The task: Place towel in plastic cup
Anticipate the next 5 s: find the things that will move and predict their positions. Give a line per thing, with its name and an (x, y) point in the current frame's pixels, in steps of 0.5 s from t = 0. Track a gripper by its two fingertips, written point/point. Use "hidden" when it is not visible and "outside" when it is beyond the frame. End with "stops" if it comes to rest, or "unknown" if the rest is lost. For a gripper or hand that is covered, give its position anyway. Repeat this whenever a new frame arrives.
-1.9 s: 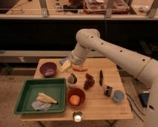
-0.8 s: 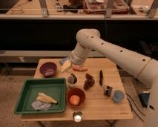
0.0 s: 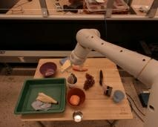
robot's right gripper: (79, 70)/(63, 73) (77, 70)/(61, 75) (65, 79)/(49, 92) (41, 86)/(22, 106) (29, 86)/(9, 108) (27, 89)/(9, 110) (33, 98)/(17, 116) (33, 100)/(21, 112) (35, 101)/(23, 113) (36, 99)/(26, 111) (37, 100)/(27, 111)

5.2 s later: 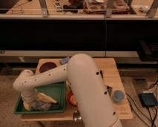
gray towel: (41, 105) (40, 107) (38, 108) stops
yellow peeled banana: (46, 99) (45, 101) (43, 102) stops
robot's right gripper: (37, 100)/(27, 112) (33, 106)/(30, 110) (29, 104)/(28, 104) (32, 86)/(31, 87) (40, 85)/(33, 90) (41, 93)/(27, 108) (38, 99)/(23, 116) (39, 104)/(20, 118) (42, 107)/(20, 116) (40, 108)/(19, 119) (42, 110)/(21, 117)

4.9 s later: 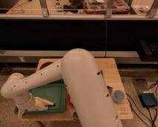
gray towel: (37, 108) (37, 108) (37, 108) (37, 108) (37, 108) (37, 107) (34, 106) (32, 103) (29, 95) (29, 81) (41, 78)
yellow peeled banana: (43, 102) (43, 102) (43, 102) (43, 102) (43, 102) (43, 100) (39, 97) (41, 94) (39, 97) stops
robot's right gripper: (41, 110)/(20, 118) (43, 108)/(21, 114) (42, 105)/(21, 111) (42, 105)/(22, 111) (45, 107)/(26, 111) (45, 106)/(26, 111) (35, 107)/(29, 109) (32, 106)/(31, 106) (28, 98)/(27, 98) (30, 84)/(29, 85) (44, 81)/(42, 81)

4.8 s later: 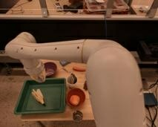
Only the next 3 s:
gray towel: (40, 78) (42, 78) (54, 77) (67, 76) (84, 79) (104, 83) (125, 88)
robot's right gripper: (42, 81)/(41, 81) (43, 81)/(42, 81) (47, 79)/(46, 80) (64, 77)/(63, 78) (84, 78)/(83, 78) (103, 81)/(102, 80) (124, 91)/(123, 90)

